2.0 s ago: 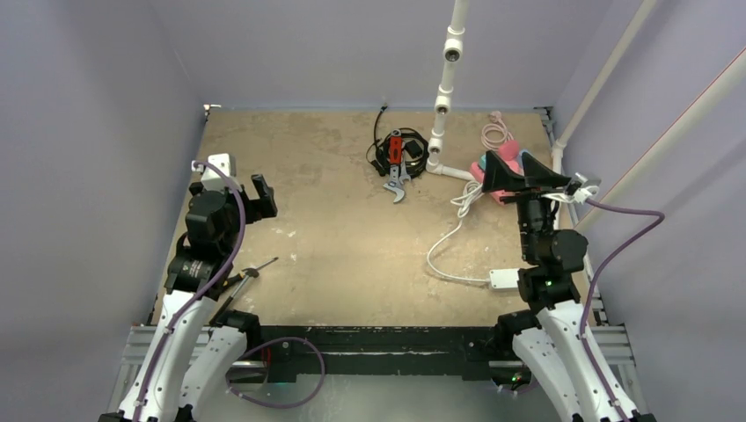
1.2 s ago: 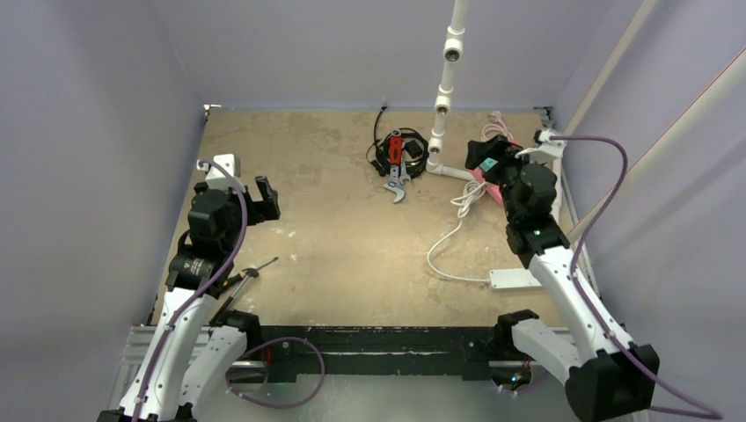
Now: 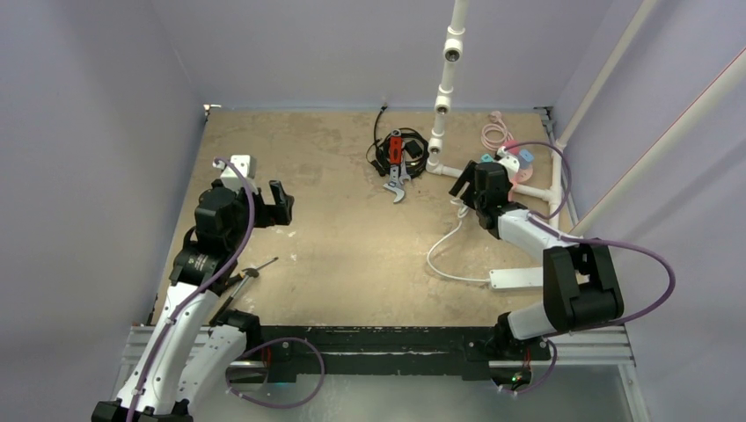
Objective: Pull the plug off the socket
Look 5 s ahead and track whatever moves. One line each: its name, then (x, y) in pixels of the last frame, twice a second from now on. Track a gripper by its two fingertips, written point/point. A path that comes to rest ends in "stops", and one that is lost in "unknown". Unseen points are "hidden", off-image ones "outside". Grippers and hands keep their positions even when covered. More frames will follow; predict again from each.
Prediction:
pink triangular socket: (495, 180) (494, 180) (481, 181) (463, 178) (460, 182) (459, 185) (459, 185) (459, 185) (458, 185) (449, 180) (445, 182)
teal plug: (487, 161) (486, 162) (472, 165) (451, 168) (447, 177) (444, 181) (444, 181) (444, 181) (442, 180) (426, 178) (422, 180)
orange plug: hidden hidden hidden hidden hidden hidden (472, 195) (472, 195) (469, 194) (448, 189) (439, 192)
white bundled cable with plug: (457, 225) (455, 226) (446, 227) (443, 224) (440, 228) (439, 231) (439, 231) (439, 231) (438, 231) (426, 228) (422, 230)
round pink socket with pink and blue plugs: (518, 164) (518, 163) (503, 158) (471, 153) stops
pink coiled cable: (495, 132) (494, 132) (481, 127) (443, 129) stops
robot's right gripper: (456, 185)/(478, 197) (456, 190)/(471, 199) (457, 202)/(457, 202) (451, 199)/(451, 199) (458, 183)/(458, 183) (473, 163)/(478, 167) (474, 164)/(495, 177) (466, 168)/(489, 178) (460, 166)/(478, 172) (457, 166)/(463, 167) (453, 170)/(458, 171)

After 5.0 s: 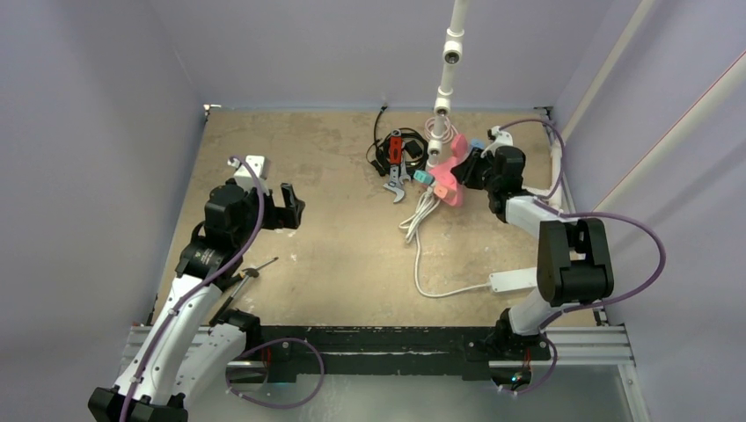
pink triangular socket: (446, 181) (430, 204) (400, 225) (375, 242) (376, 244) (375, 245) (375, 247) (374, 246) (375, 245) (374, 242) (377, 228)
teal plug: (423, 178) (406, 198) (377, 220) (353, 239) (355, 241) (354, 241) hidden hidden hidden hidden hidden
orange plug: (441, 190) (422, 217) (395, 239) (374, 258) (379, 260) (376, 261) (367, 262) (364, 259) (365, 258) (365, 255) (367, 244)
white bundled cable with plug: (423, 228) (405, 248) (382, 270) (364, 288) (365, 289) (362, 288) (356, 285) (353, 283) (353, 282) (353, 279) (356, 265)
white power strip: (521, 279) (521, 279) (516, 281) (505, 283) (505, 282) (505, 283) (498, 286) (492, 287) stops
robot's left gripper: (270, 198)/(304, 203) (280, 201)/(312, 207) (321, 222)/(348, 236) (326, 238)/(352, 241) (332, 237)/(357, 235) (350, 247)/(365, 244) (358, 236)/(369, 235) (350, 233)/(365, 233) (350, 231)/(366, 231) (350, 232)/(368, 232) (350, 211)/(373, 211)
robot's right gripper: (453, 170)/(459, 171) (438, 195)/(444, 196) (405, 218)/(410, 218) (372, 230)/(392, 231) (380, 213)/(402, 210) (375, 233)/(390, 227) (375, 257)/(386, 253) (376, 244)/(392, 243) (375, 241)/(389, 243) (375, 237)/(381, 238) (380, 219)/(386, 219)

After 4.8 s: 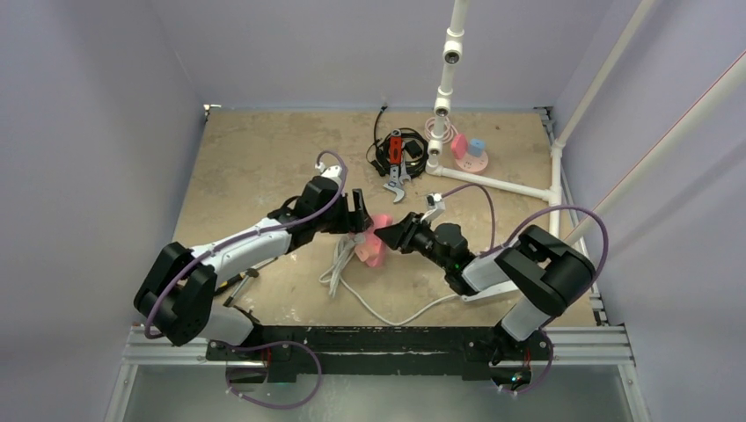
white bundled cable with plug: (353, 275) (357, 260) (355, 263) (352, 266) (350, 268) stops
white power strip: (490, 287) (488, 290) (481, 292) (475, 292) (471, 291) stops
robot's right gripper: (375, 231)/(380, 231) (385, 217)/(391, 216) (383, 224)/(390, 223) (379, 228)/(386, 228) (375, 235)/(384, 236) (373, 238)/(379, 239) (368, 237)/(375, 239) (372, 241)/(379, 243) (367, 238)/(373, 241) (374, 239)/(381, 240) (367, 236)/(373, 239)

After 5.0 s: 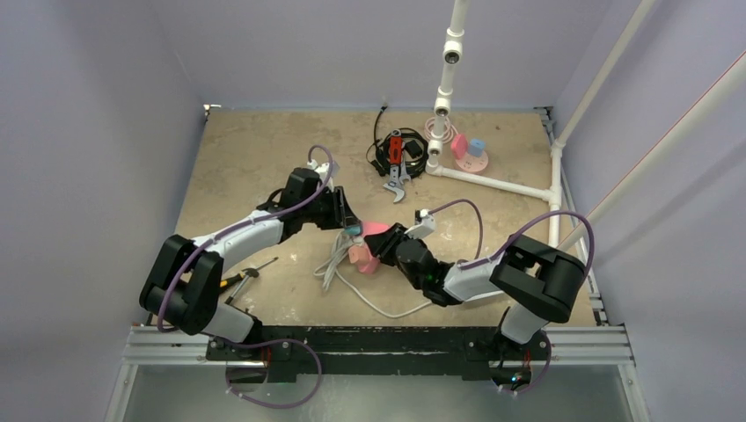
teal plug: (353, 228) (353, 228) (352, 228) (349, 225) (345, 222) (342, 221) (342, 222) (340, 221) (335, 217) (327, 201) (296, 170)
robot's left gripper: (353, 224)/(360, 223) (352, 223)/(359, 222) (352, 222)/(358, 221) (348, 219)/(354, 218) (349, 218)/(355, 217) (340, 214)/(346, 214) (341, 215)/(347, 214) (336, 213)/(342, 212) (334, 211)/(339, 210) (323, 187)/(329, 186) (291, 165)/(297, 163)

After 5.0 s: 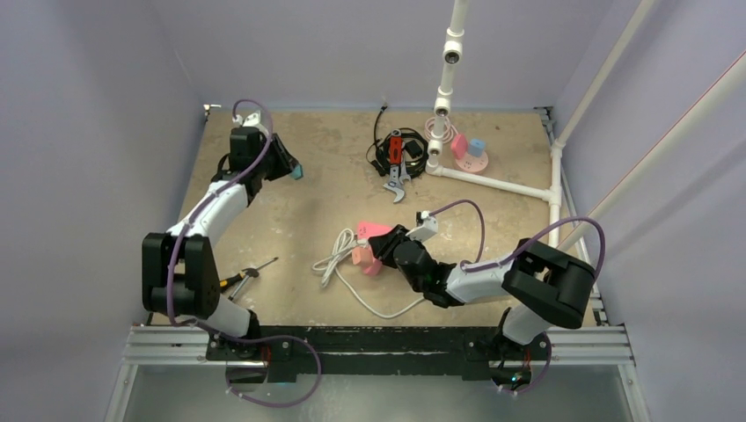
pink triangular socket: (372, 246) (373, 244) (375, 245) (391, 224) (394, 196) (397, 185) (397, 185) (395, 186) (396, 185) (395, 180) (393, 176)
teal plug: (296, 170) (273, 179) (270, 183) hidden (270, 183) stops
orange plug: (361, 256) (364, 256) (367, 258) (380, 236) (379, 209) (379, 199) (380, 198) (379, 198) (380, 197) (381, 193) (380, 190)
white bundled cable with plug: (344, 268) (347, 269) (350, 270) (365, 252) (369, 229) (370, 222) (370, 222) (369, 223) (369, 222) (368, 218) (367, 214)
white power strip: (464, 288) (466, 288) (467, 288) (477, 287) (483, 284) stops
robot's left gripper: (291, 164)/(297, 162) (270, 173)/(276, 171) (252, 182)/(279, 170) (308, 153)/(338, 151) (352, 188)/(379, 191) (368, 189)/(386, 192) (381, 200)/(388, 200) (376, 201)/(382, 200) (380, 199)/(385, 199) (378, 196)/(383, 196) (374, 191)/(379, 190)
robot's right gripper: (371, 239)/(378, 241) (372, 237)/(379, 239) (375, 238)/(382, 240) (387, 221)/(394, 224) (393, 184)/(402, 188) (395, 179)/(404, 181) (396, 179)/(405, 182) (390, 181)/(399, 184) (395, 181)/(404, 183) (393, 176)/(401, 178) (389, 170)/(397, 172)

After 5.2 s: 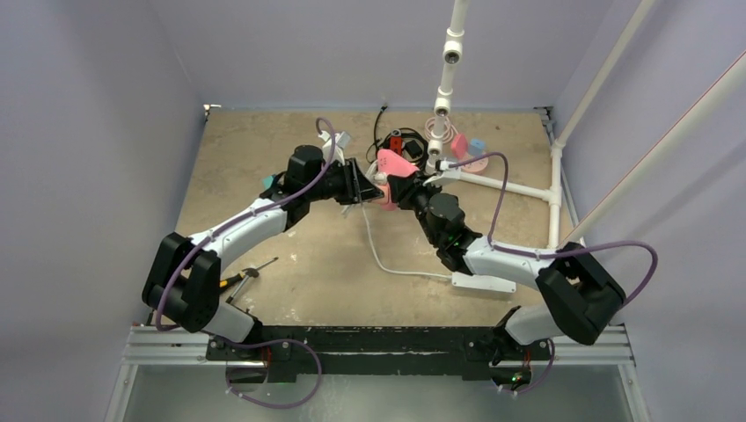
pink triangular socket: (395, 176) (393, 173) (387, 168) (405, 168) (406, 169) (405, 168) (401, 168) (393, 172) (378, 178) (377, 186) (377, 187)
orange plug: (381, 191) (380, 190) (373, 187) (355, 182) (312, 172) (295, 177) (291, 181) (290, 182) hidden hidden hidden
white bundled cable with plug: (368, 215) (367, 211) (363, 205) (375, 201) (374, 202) (372, 202) (370, 203) (364, 209) (357, 220) (353, 229) (353, 230)
robot's left gripper: (375, 193)/(380, 193) (375, 191)/(380, 192) (366, 184)/(372, 185) (352, 181)/(358, 182) (311, 171)/(318, 170) (294, 176)/(300, 174) (283, 178)/(303, 172) (294, 151)/(321, 151) (339, 166)/(363, 189) (341, 183)/(359, 201) (350, 192)/(359, 201)
robot's right gripper: (392, 174)/(400, 175) (391, 172)/(399, 173) (385, 167)/(393, 168) (400, 167)/(408, 168) (402, 169)/(410, 171) (400, 168)/(408, 169) (396, 169)/(405, 170) (390, 171)/(398, 170) (376, 179)/(383, 175) (369, 187)/(375, 182) (369, 187)/(375, 182)

